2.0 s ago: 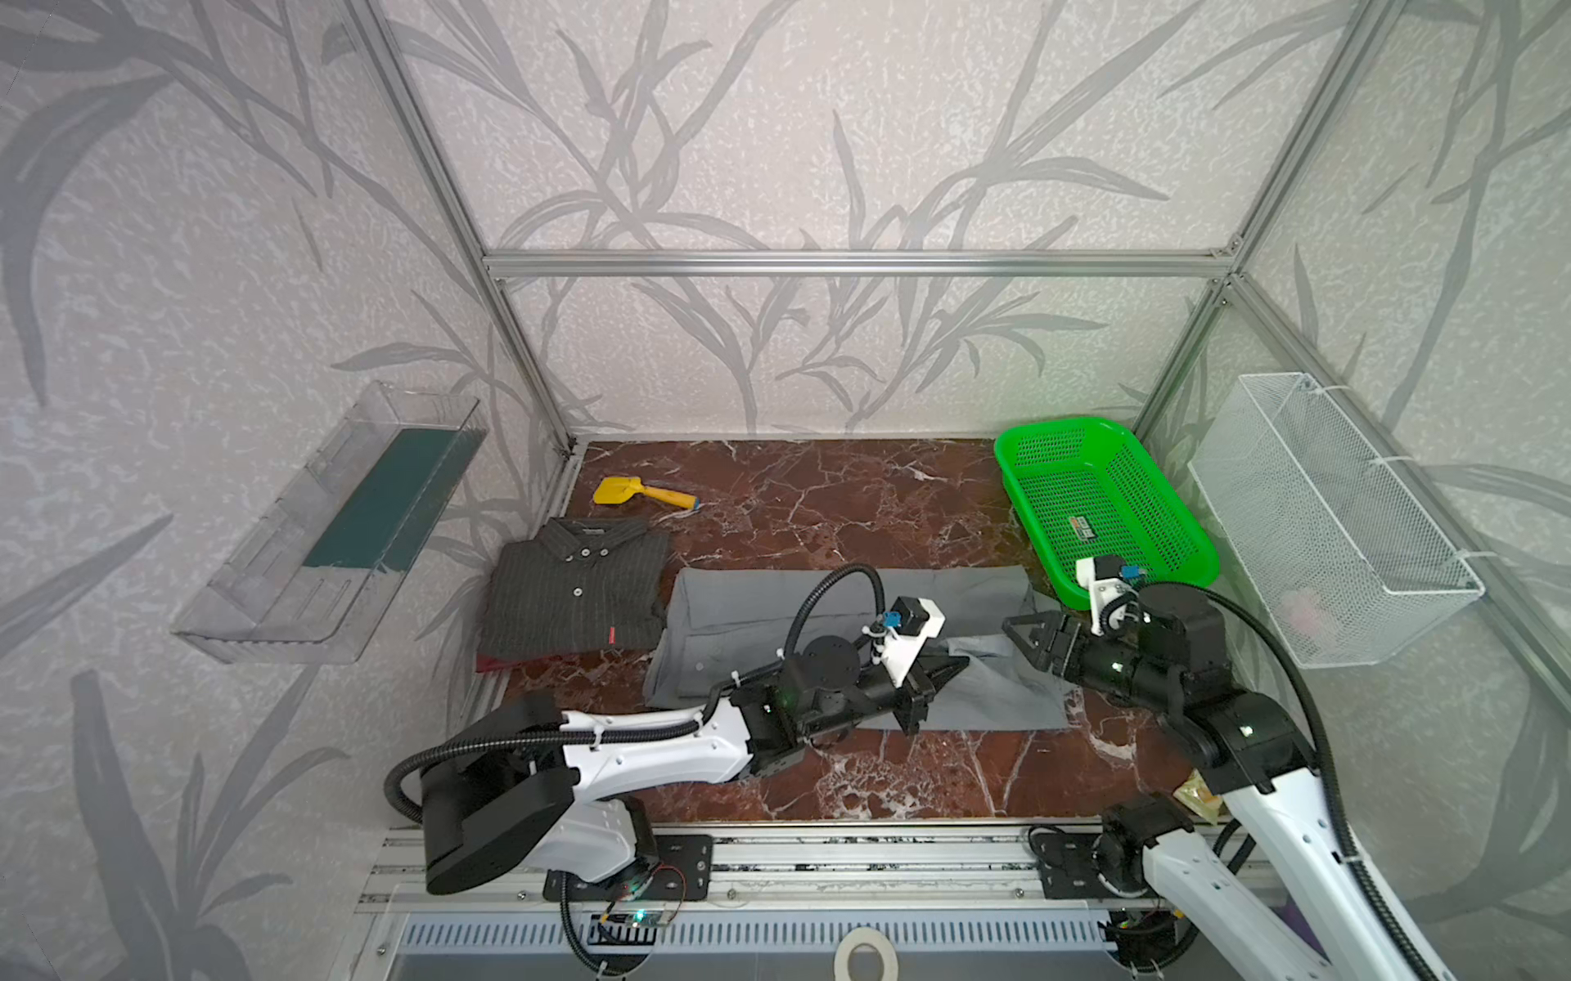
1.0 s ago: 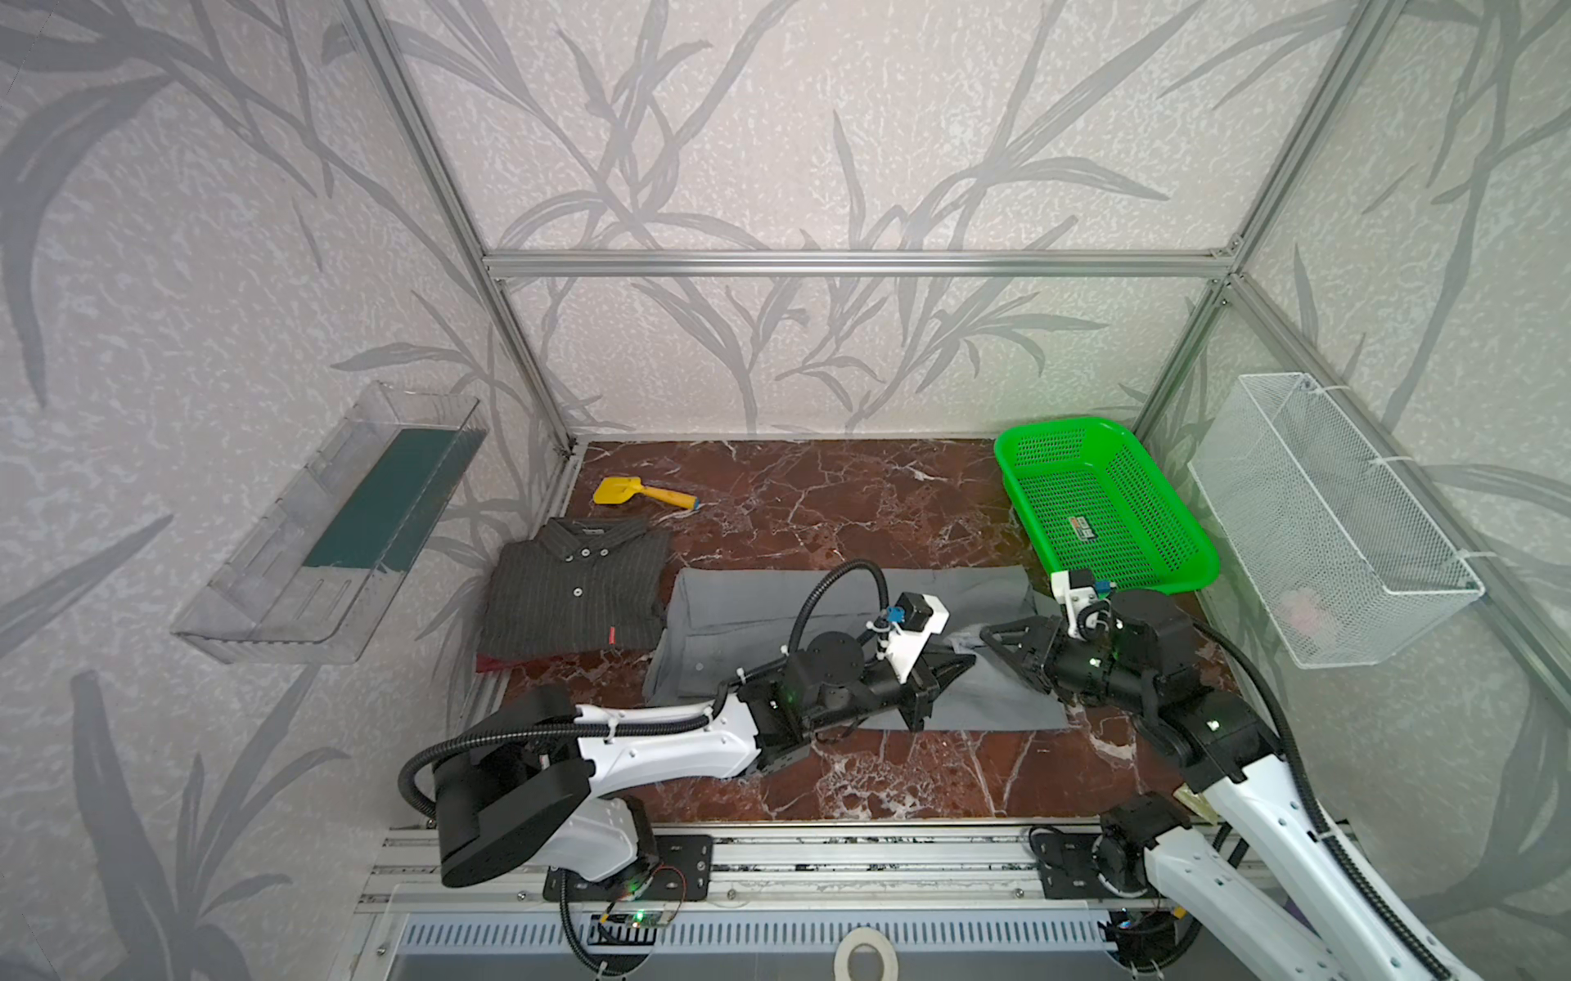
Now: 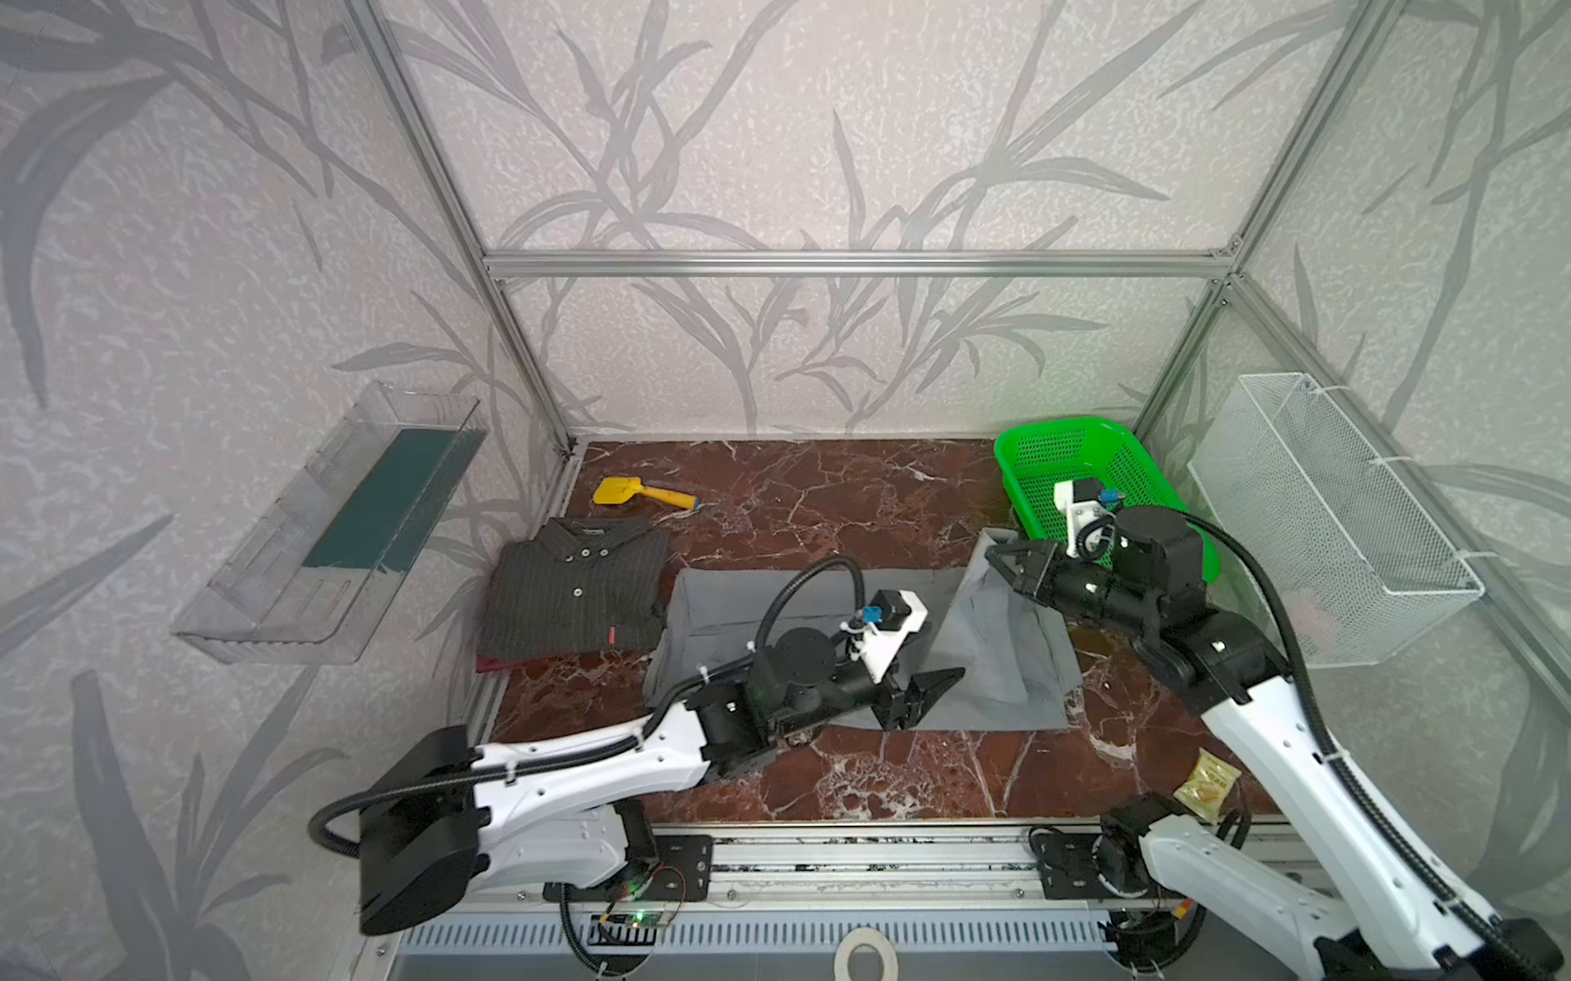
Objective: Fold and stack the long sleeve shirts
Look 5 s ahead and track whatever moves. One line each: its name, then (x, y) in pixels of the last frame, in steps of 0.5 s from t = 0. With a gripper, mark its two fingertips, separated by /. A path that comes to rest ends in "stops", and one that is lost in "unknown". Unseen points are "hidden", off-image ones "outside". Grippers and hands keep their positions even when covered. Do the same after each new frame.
robot's left gripper: (930, 627)/(961, 669) (748, 562)/(821, 601) (662, 581)/(742, 603) (649, 585)/(731, 605) (645, 587)/(727, 607) (645, 588)/(728, 607) (684, 590)/(759, 611) (694, 584)/(761, 587) (700, 601)/(760, 598) (697, 629)/(734, 624) (694, 635)/(715, 631)
robot's right gripper: (986, 553)/(988, 553) (868, 524)/(870, 524) (766, 554)/(767, 553) (730, 584)/(731, 583) (720, 621)/(721, 620) (698, 627)/(714, 615) (810, 550)/(831, 544) (945, 585)/(958, 591) (949, 597)/(963, 606) (948, 593)/(964, 602) (936, 606)/(955, 614)

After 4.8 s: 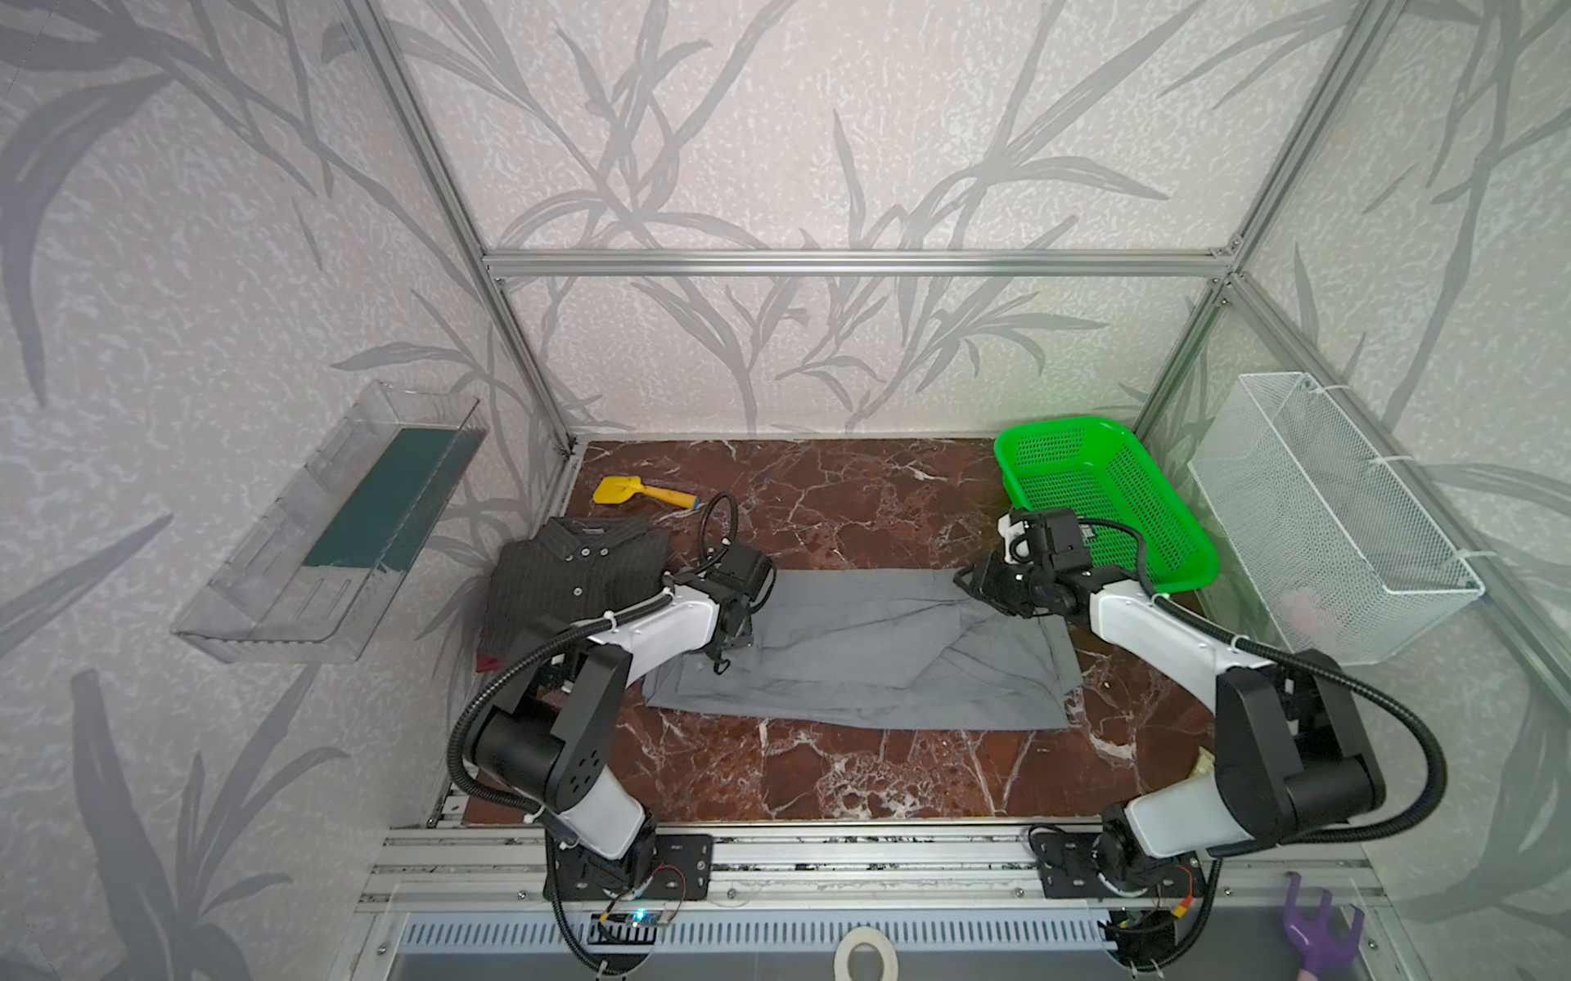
gray long sleeve shirt: (862, 647) (862, 647) (853, 641) (846, 646) (843, 646) (840, 643) (852, 630) (891, 591) stops
robot's left gripper: (697, 634)/(719, 632) (694, 640)/(718, 635) (710, 678)/(737, 664) (743, 753)/(770, 738) (762, 734)/(792, 713) (718, 689)/(756, 672) (724, 703)/(762, 689) (765, 739)/(800, 723) (807, 684)/(843, 670) (832, 684)/(867, 672) (832, 681)/(866, 669)
robot's right gripper: (953, 580)/(970, 589) (916, 647)/(941, 657) (903, 605)/(929, 613) (878, 567)/(903, 570) (863, 545)/(888, 545) (874, 611)/(897, 615) (890, 605)/(910, 613) (916, 558)/(941, 563) (909, 647)/(938, 647) (907, 676)/(928, 678) (912, 675)/(914, 676)

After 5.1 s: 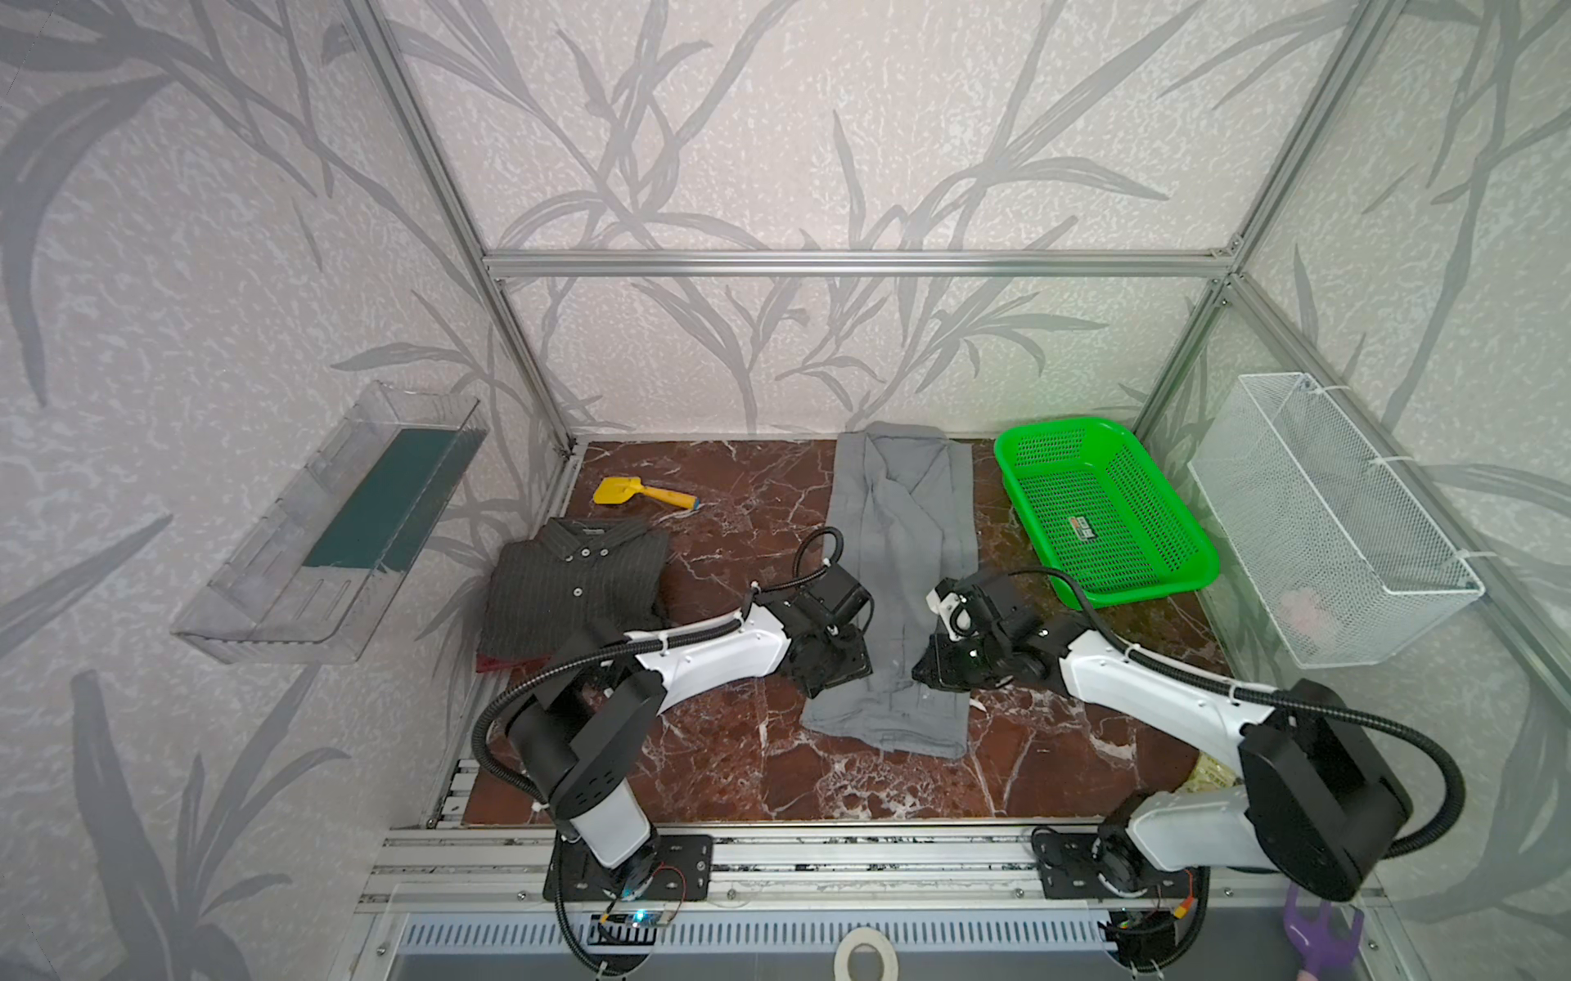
robot's left gripper: (830, 679)/(865, 667) (822, 680)/(856, 667) (822, 635)/(857, 624) (830, 519)/(863, 514) (838, 499)/(867, 490) (827, 502)/(865, 490) (772, 562)/(821, 545) (771, 707)/(820, 691) (810, 720)/(846, 707) (832, 722)/(833, 721) (833, 721)/(834, 721)
robot's right gripper: (913, 676)/(914, 676) (919, 700)/(920, 701) (927, 665)/(944, 667) (902, 656)/(915, 658) (899, 674)/(911, 675) (911, 666)/(927, 666) (936, 709)/(979, 715) (939, 745)/(977, 754) (932, 738)/(955, 744) (946, 747)/(948, 747) (962, 741)/(964, 742)

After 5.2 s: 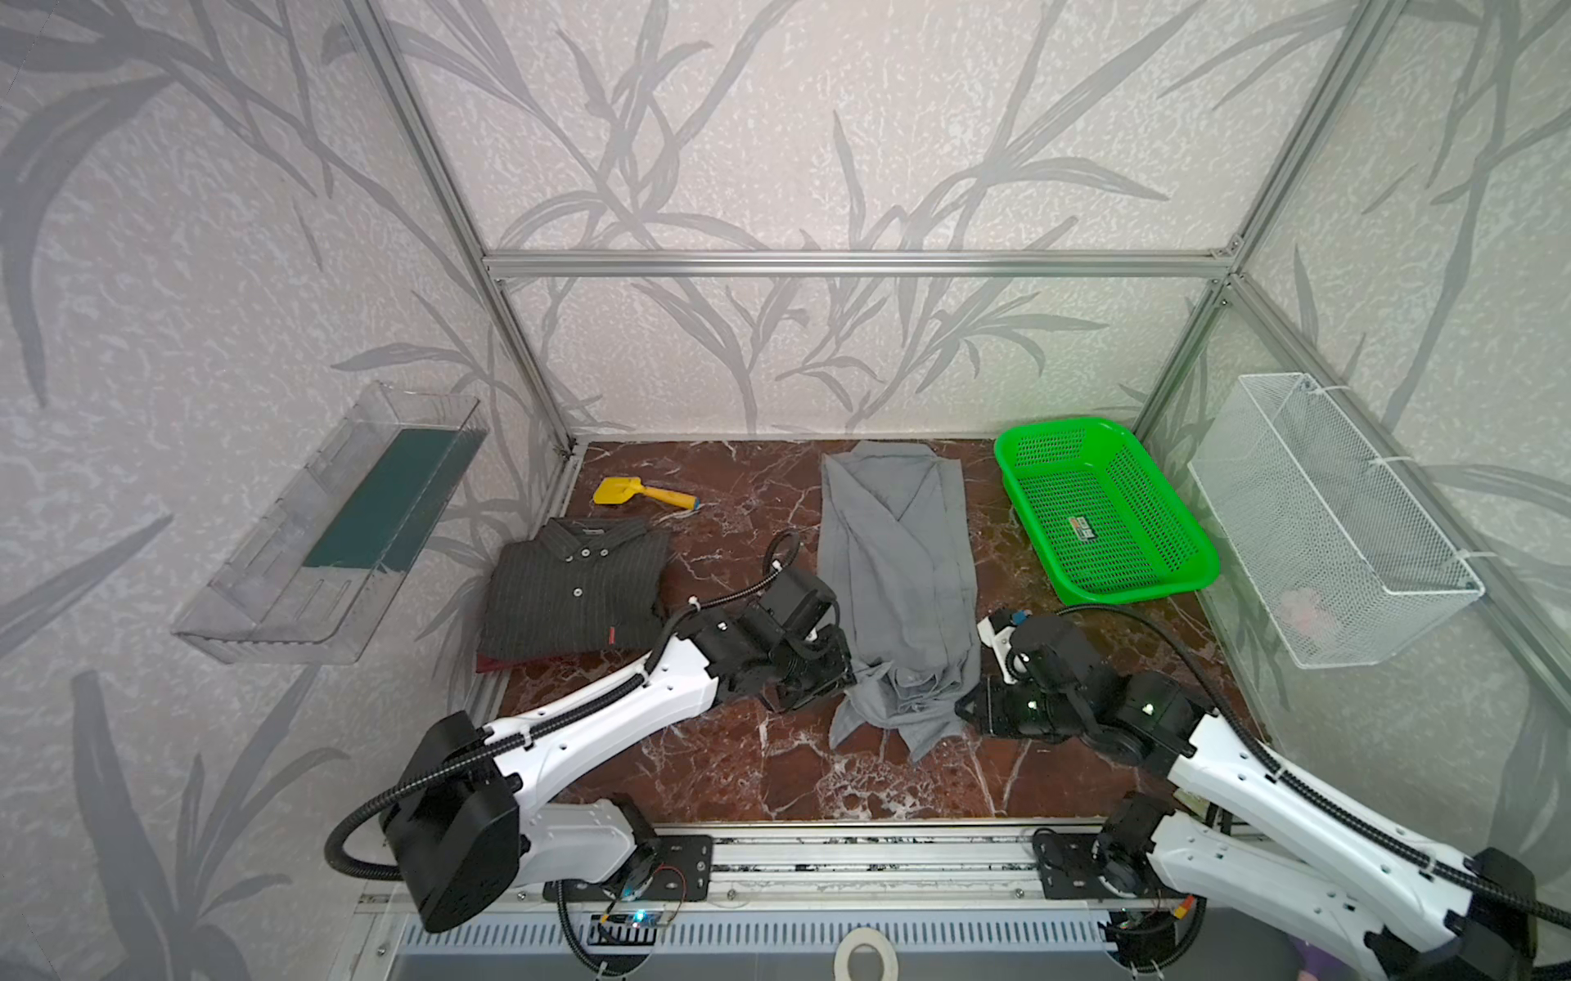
gray long sleeve shirt: (898, 596) (897, 563) (896, 544) stops
robot's left gripper: (854, 682)/(854, 682) (862, 613)/(862, 613) (869, 560)/(870, 560) (862, 550)/(863, 549) (841, 560)/(860, 544) (809, 560)/(841, 532) (794, 635)/(829, 610) (814, 645)/(852, 626) (819, 628)/(853, 614) (838, 605)/(850, 599) (870, 531)/(877, 528)
robot's right gripper: (958, 709)/(960, 709) (962, 637)/(964, 638) (954, 581)/(956, 582) (953, 565)/(955, 566) (943, 564)/(947, 566) (942, 546)/(966, 554) (934, 531)/(960, 538) (903, 583)/(928, 585) (905, 584)/(931, 585) (913, 592)/(938, 594) (920, 586)/(943, 588)

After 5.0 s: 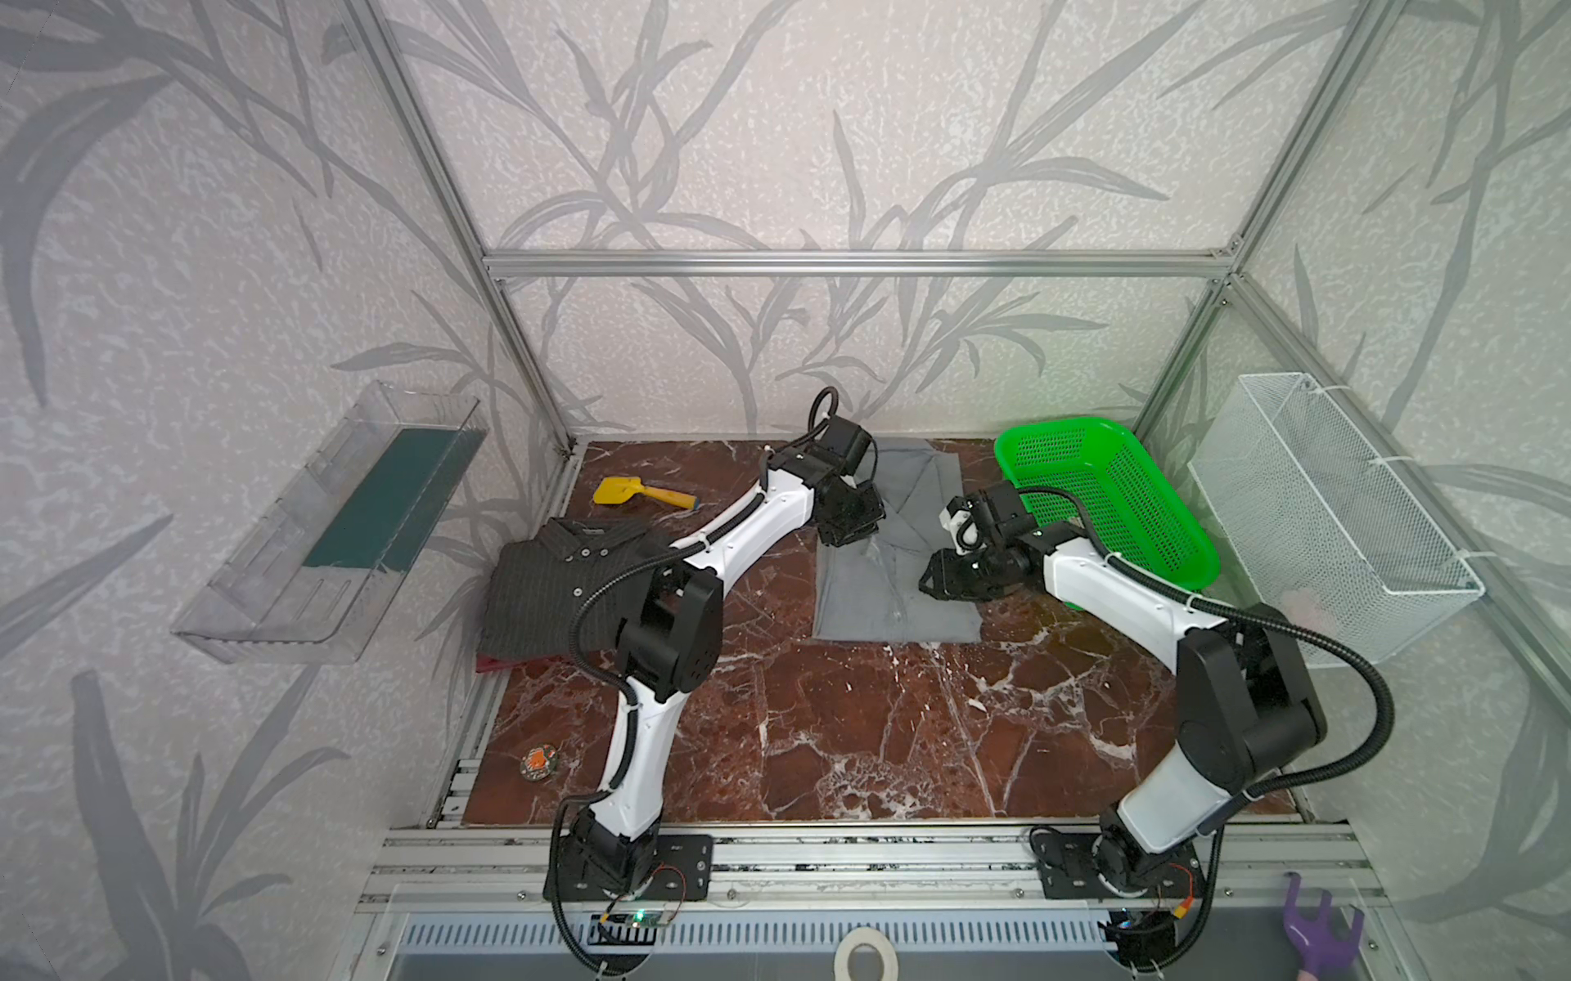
gray long sleeve shirt: (896, 542) (896, 542) (896, 542) (896, 542) (896, 542) (892, 541) (876, 562) (859, 583) (833, 632) stops
robot's left gripper: (870, 531)/(877, 528) (869, 533)/(890, 523) (829, 542)/(861, 527) (824, 572)/(859, 560) (820, 577)/(851, 568) (809, 599)/(838, 591) (796, 602)/(829, 593) (776, 607)/(812, 598) (758, 649)/(794, 637) (772, 676)/(806, 660) (781, 657)/(815, 645)
robot's right gripper: (920, 586)/(943, 588) (896, 589)/(909, 589) (909, 577)/(915, 579) (937, 551)/(959, 557) (948, 590)/(962, 594) (938, 562)/(939, 563) (937, 567)/(938, 568) (890, 634)/(891, 634) (839, 674)/(855, 676) (863, 578)/(879, 578) (901, 601)/(913, 602)

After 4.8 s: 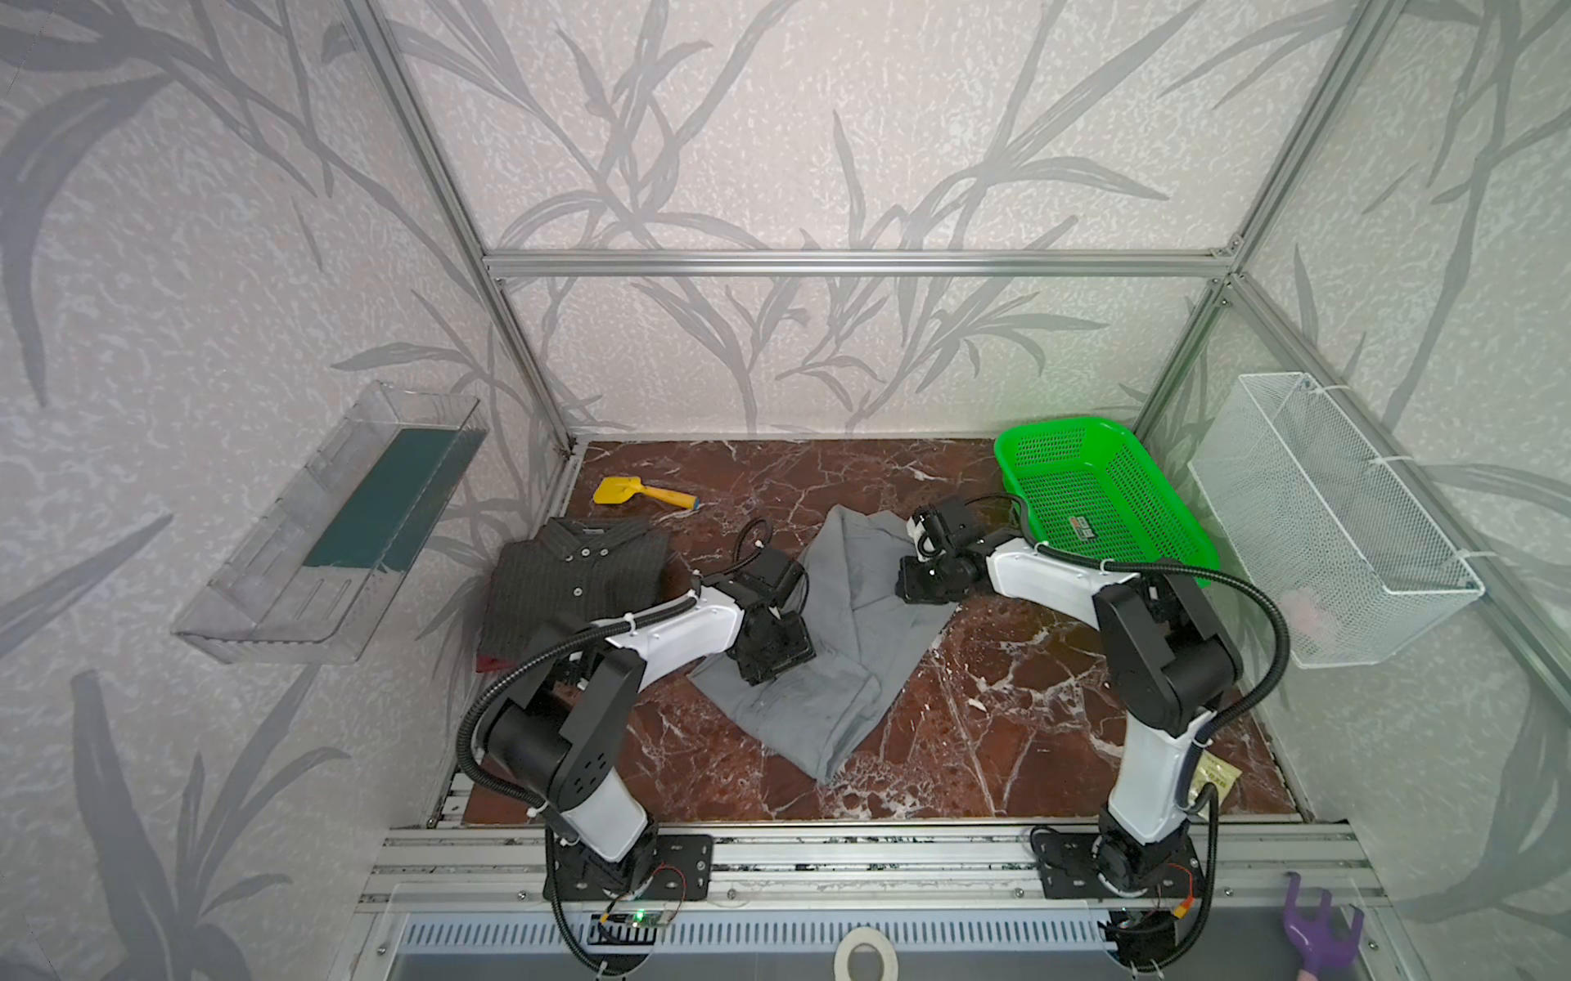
gray long sleeve shirt: (827, 640) (842, 638) (862, 665) (870, 665) (887, 657) (894, 651) (896, 650) (881, 653) (854, 657) (823, 658) (800, 662)
robot's left gripper: (776, 673)/(809, 658) (790, 624)/(825, 616) (788, 565)/(827, 557) (757, 689)/(792, 673) (786, 683)/(821, 666) (742, 701)/(798, 684) (768, 678)/(813, 662) (776, 679)/(776, 679) (736, 665)/(738, 664) (705, 648)/(707, 647) (688, 640)/(690, 639)
robot's right gripper: (894, 591)/(906, 592) (919, 633)/(929, 634) (906, 653)/(917, 654) (803, 651)/(810, 651) (824, 645)/(830, 646) (830, 641)/(836, 641) (832, 641)/(836, 642) (837, 644)/(842, 644) (861, 602)/(871, 603) (902, 612)/(912, 613) (873, 586)/(893, 592)

